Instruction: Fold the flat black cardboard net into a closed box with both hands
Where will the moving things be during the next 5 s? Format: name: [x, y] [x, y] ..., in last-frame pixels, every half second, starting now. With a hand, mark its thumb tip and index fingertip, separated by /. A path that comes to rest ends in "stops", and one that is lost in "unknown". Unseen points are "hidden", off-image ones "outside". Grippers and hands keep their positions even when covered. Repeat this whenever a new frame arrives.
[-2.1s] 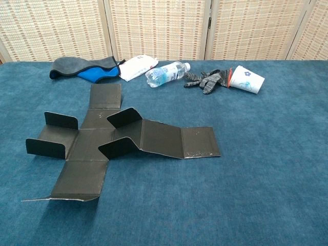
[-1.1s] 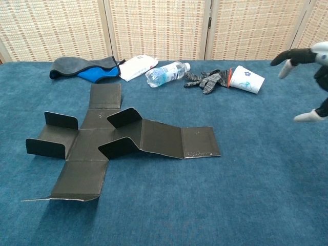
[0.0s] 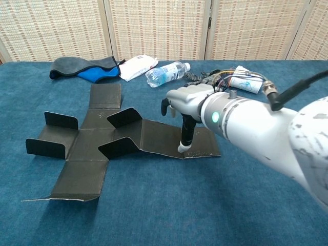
black cardboard box: [112, 142] [112, 142] [112, 142] [110, 143] [108, 144] [112, 140] [119, 136] [130, 133] [141, 127] [146, 128] [149, 130]
left robot hand: outside outside outside outside outside outside outside [31, 117]/[47, 90] [52, 122]/[67, 99] [46, 132]/[68, 104] [58, 136]/[89, 92]
right robot hand: [179, 151]/[164, 115] [162, 156]/[149, 113] [161, 158]/[148, 115] [161, 159]/[147, 116] [160, 161]/[145, 118] [162, 156]/[148, 115] [166, 149]/[154, 110] [179, 144]/[163, 107] [190, 136]/[172, 101] [195, 137]/[176, 102] [198, 139]/[178, 105]

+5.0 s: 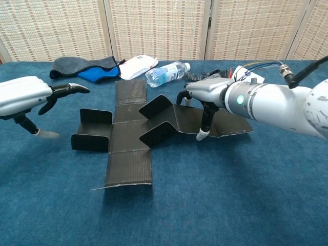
black cardboard box: [149, 130] [149, 131] [149, 132] [148, 132] [143, 130] [137, 131] [131, 135] [129, 138] [129, 137] [131, 137] [133, 135]
left robot hand: [58, 136]/[89, 92] [65, 138]/[96, 95] [69, 137]/[99, 97] [72, 141]/[100, 100] [78, 143]/[112, 95] [84, 141]/[110, 92] [82, 139]/[102, 88] [77, 135]/[96, 86] [80, 136]/[96, 91] [83, 136]/[99, 95] [88, 138]/[107, 102]
right robot hand: [198, 139]/[178, 105] [198, 141]/[178, 106] [199, 142]/[179, 108] [198, 143]/[178, 108] [191, 138]/[170, 104] [180, 131]/[153, 98] [169, 123]/[136, 92] [169, 124]/[136, 93] [170, 124]/[133, 95] [170, 123]/[131, 95] [161, 119]/[119, 93]

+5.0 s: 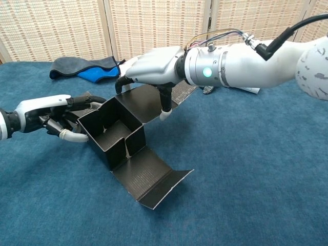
black cardboard box: [133, 135] [135, 135] [134, 135] [131, 135] [129, 134] [123, 129] [108, 113] [90, 90] [92, 74] [101, 64] [103, 69]
left robot hand: [88, 138]/[107, 101] [94, 140]/[109, 102] [96, 141]/[109, 105] [97, 142]/[110, 109] [97, 142]/[109, 112] [93, 140]/[104, 109] [80, 122]/[90, 95] [66, 94]/[73, 74] [68, 76]/[74, 61] [76, 65]/[80, 55] [79, 69]/[86, 58]
right robot hand: [161, 119]/[119, 93] [161, 116]/[116, 92] [159, 114]/[115, 91] [155, 112]/[116, 93] [151, 110]/[110, 87] [153, 103]/[108, 63] [172, 99]/[133, 44] [198, 99]/[165, 35] [187, 93]/[161, 22] [177, 90]/[155, 17] [166, 85]/[141, 6]

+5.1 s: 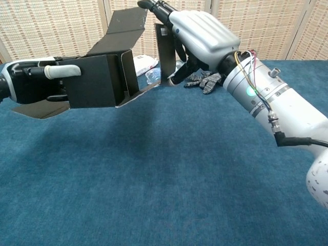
black cardboard box: [104, 70] [103, 86] [107, 98] [114, 110] [118, 119] [117, 119] [118, 120] [119, 119] [119, 116] [120, 120] [118, 120]
left robot hand: [80, 71]/[87, 58] [85, 86]/[93, 69] [90, 103]/[98, 81] [97, 122]/[104, 94] [101, 140]/[108, 107] [98, 149]/[105, 113] [100, 150]/[107, 111] [102, 149]/[107, 110] stops
right robot hand: [163, 84]/[138, 4] [145, 83]/[114, 7] [143, 105]/[110, 48] [144, 129]/[111, 89] [145, 144]/[112, 109] [143, 148]/[110, 114] [142, 149]/[109, 117] [143, 149]/[112, 121] [141, 147]/[110, 120] [137, 147]/[101, 117] [135, 144]/[92, 105]

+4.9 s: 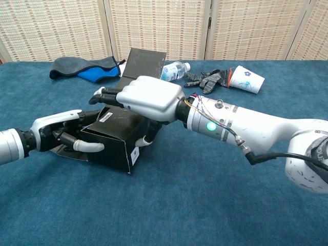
black cardboard box: [118, 120] [115, 118] [116, 125] [117, 126] [122, 129] [127, 125] [125, 127] [124, 124] [123, 124] [117, 124] [110, 123]
left robot hand: [104, 147]/[109, 112] [100, 150]/[106, 114] [99, 152]/[105, 114] [100, 150]/[106, 113] [99, 147]/[109, 112] [100, 147]/[111, 110] [96, 147]/[109, 107] [85, 142]/[98, 101] [79, 131]/[89, 91] [77, 123]/[87, 84] [76, 118]/[85, 80]
right robot hand: [136, 145]/[90, 103] [132, 144]/[100, 116] [136, 148]/[113, 130] [137, 147]/[117, 128] [138, 146]/[120, 131] [144, 143]/[122, 126] [162, 133]/[119, 81] [178, 148]/[159, 89] [165, 165]/[167, 110] [140, 166]/[154, 114] [131, 161]/[144, 110]

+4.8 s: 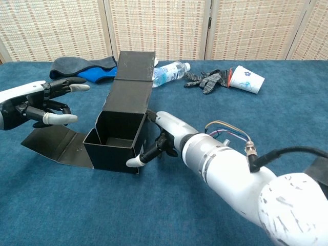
black cardboard box: [111, 123] [109, 122] [109, 121] [108, 120] [113, 108] [133, 74] [132, 64] [117, 83] [112, 97] [115, 103] [116, 106]
left robot hand: [77, 118]/[86, 80] [75, 117]/[84, 79] [65, 122]/[75, 83] [61, 119]/[70, 80] [55, 110]/[63, 71] [32, 84]/[29, 47] [47, 88]/[40, 46] [57, 95]/[50, 46] [59, 99]/[56, 43] [66, 99]/[69, 46] [72, 108]/[83, 65]
right robot hand: [127, 163]/[144, 111] [137, 157]/[145, 109] [139, 159]/[146, 109] [138, 157]/[144, 113] [137, 147]/[147, 106] [150, 108]/[165, 79] [150, 93]/[163, 81] [137, 117]/[151, 92] [133, 133]/[145, 101] [134, 139]/[145, 106] [135, 141]/[145, 107]

